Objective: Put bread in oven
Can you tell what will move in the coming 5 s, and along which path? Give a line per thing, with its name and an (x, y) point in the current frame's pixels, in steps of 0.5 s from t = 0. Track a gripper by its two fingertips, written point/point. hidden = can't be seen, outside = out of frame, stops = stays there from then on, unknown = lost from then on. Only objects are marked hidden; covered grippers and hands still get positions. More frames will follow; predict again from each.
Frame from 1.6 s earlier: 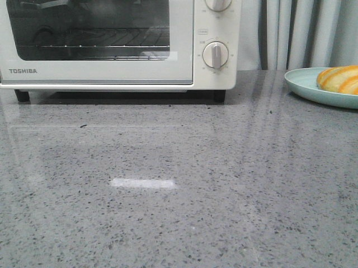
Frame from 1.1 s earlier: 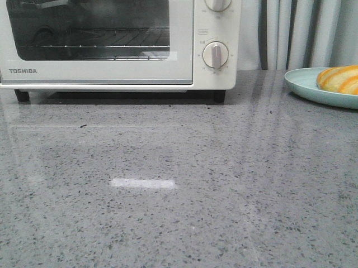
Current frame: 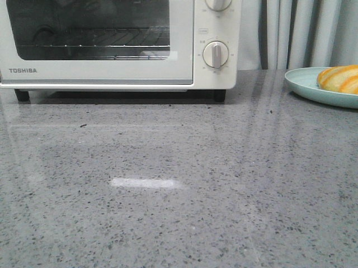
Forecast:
oven door with glass window: (96, 39) (96, 39) (96, 39) (96, 40) (96, 53) (94, 84) (93, 111) stops
left gripper: outside outside outside outside outside (51, 106)/(44, 121) (44, 89)/(37, 105) (9, 13)/(4, 29) outside outside outside

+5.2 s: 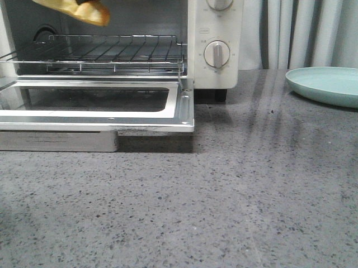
golden croissant bread: (76, 7) (68, 31) (84, 43) stops
right gripper: (78, 3)/(98, 2) (67, 4)/(122, 4) outside outside outside outside outside outside outside outside outside

